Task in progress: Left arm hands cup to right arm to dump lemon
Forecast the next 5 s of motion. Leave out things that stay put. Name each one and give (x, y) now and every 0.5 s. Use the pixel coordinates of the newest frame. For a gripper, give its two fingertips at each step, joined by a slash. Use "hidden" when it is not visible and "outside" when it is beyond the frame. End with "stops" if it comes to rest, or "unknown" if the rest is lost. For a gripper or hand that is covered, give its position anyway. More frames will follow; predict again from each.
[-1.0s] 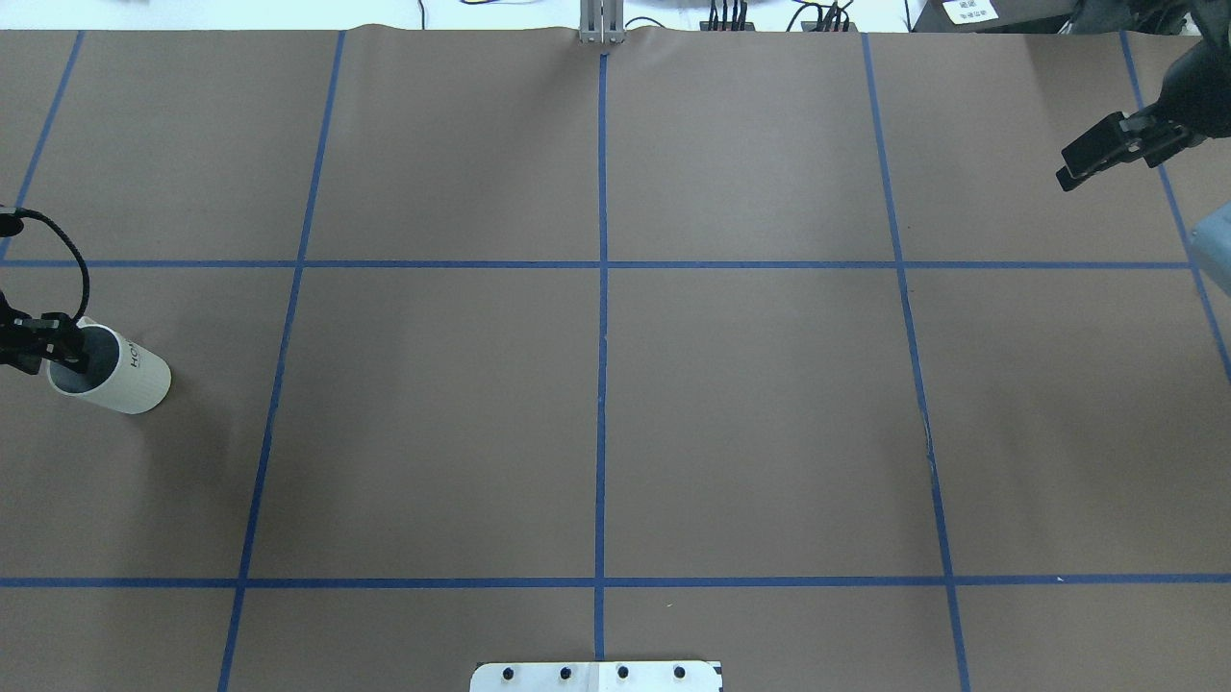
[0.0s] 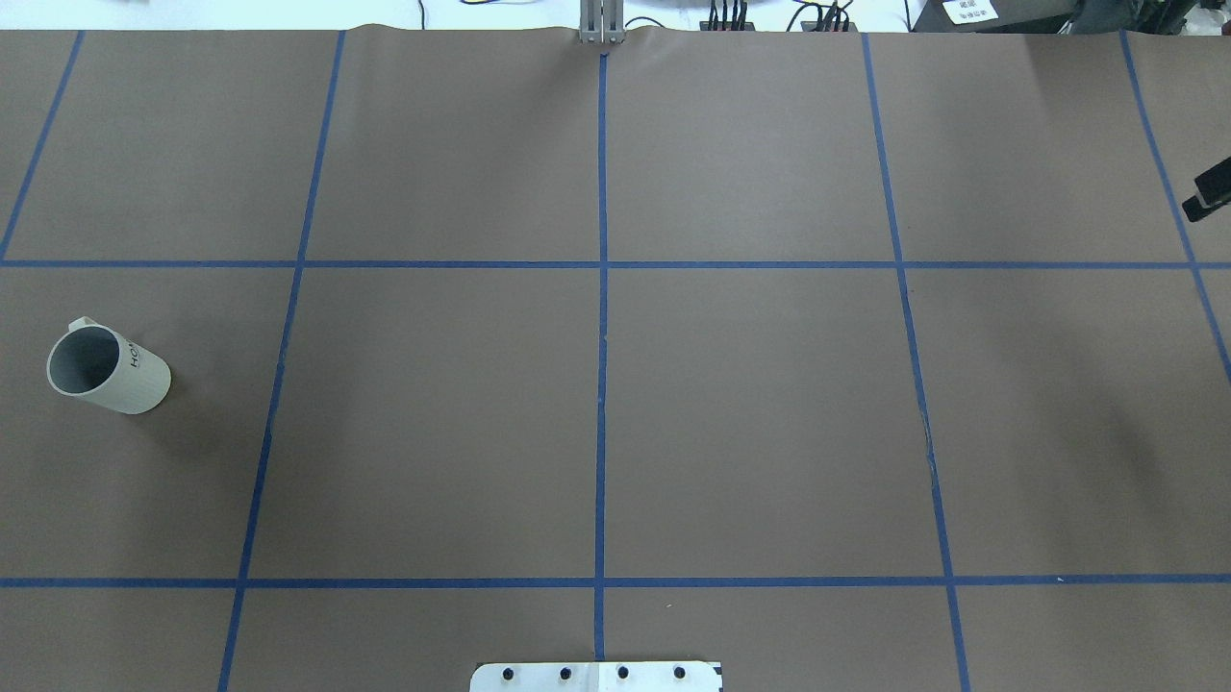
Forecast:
robot's right gripper: (1186, 212)/outside outside outside outside outside outside outside outside stops

